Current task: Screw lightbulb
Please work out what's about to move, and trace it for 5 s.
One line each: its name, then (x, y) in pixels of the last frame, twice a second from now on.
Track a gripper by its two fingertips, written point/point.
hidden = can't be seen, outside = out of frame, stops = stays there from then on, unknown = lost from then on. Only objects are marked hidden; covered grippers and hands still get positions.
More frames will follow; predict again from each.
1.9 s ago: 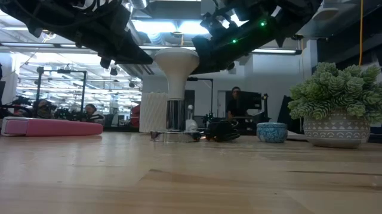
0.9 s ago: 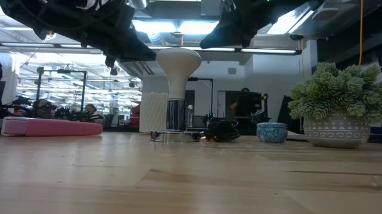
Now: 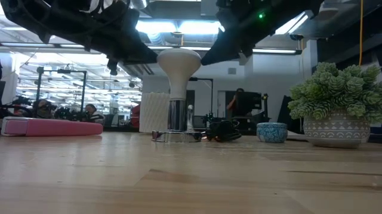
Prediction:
white light bulb: (179, 76) (181, 76) (172, 74) (168, 73) (168, 73) (168, 73) (169, 73) (172, 74) (172, 74) (162, 73) (55, 95)
chrome lamp socket base: (177, 124) (187, 122) (171, 123) (165, 124) (165, 124) (165, 124) (165, 124) (168, 124) (178, 124) stops
bundled black power cord: (223, 131) (226, 132) (215, 132) (211, 131) (211, 131) (211, 131) (211, 131) (214, 131) (223, 131) stops
robot's left gripper: (160, 59)/(160, 59) (160, 55)/(160, 55) (160, 36)/(160, 36) (158, 39)/(158, 39) (158, 54)/(158, 54) (156, 58)/(156, 58) (155, 55)/(155, 55) (155, 54)/(155, 54) (154, 53)/(154, 53) (155, 47)/(155, 47) (156, 51)/(156, 51)
robot's right gripper: (201, 63)/(202, 63) (196, 64)/(197, 64) (189, 65)/(189, 65) (196, 46)/(196, 46) (190, 39)/(191, 40) (186, 52)/(186, 53) (188, 56)/(189, 57) (197, 65)/(198, 65) (194, 62)/(194, 62) (192, 57)/(192, 57) (190, 59)/(190, 60)

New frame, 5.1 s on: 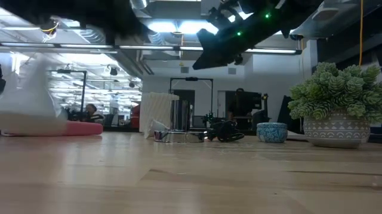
white light bulb: (29, 101) hidden hidden hidden (3, 111) (36, 115) (53, 117) (64, 118) stops
robot's left gripper: (156, 37)/(156, 37) outside outside outside outside (43, 139)/(43, 139) (95, 124)/(95, 124) (121, 23)/(121, 23) outside (96, 3)/(96, 3) (96, 58)/(96, 58)
robot's right gripper: (192, 66)/(193, 66) (194, 63)/(195, 64) (195, 68)/(195, 68) (194, 68)/(194, 68) (194, 67)/(194, 67) (189, 58)/(190, 58) (189, 54)/(190, 54) (205, 8)/(205, 9) outside outside (254, 41)/(254, 42)

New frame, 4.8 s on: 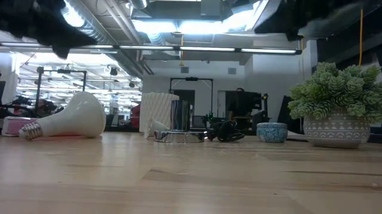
robot's left gripper: (97, 40)/(97, 40) (97, 65)/(97, 65) (97, 65)/(97, 65) (97, 66)/(97, 66) (97, 62)/(97, 62) (95, 45)/(95, 45) (96, 46)/(96, 46) (98, 48)/(98, 48) stops
robot's right gripper: (255, 29)/(255, 30) (261, 62)/(261, 63) (271, 80)/(271, 80) (271, 81)/(271, 81) (273, 74)/(273, 75) (284, 60)/(284, 61) (294, 49)/(294, 50) (301, 41)/(301, 42) (301, 54)/(301, 54) (301, 53)/(301, 54) (299, 56)/(298, 56)

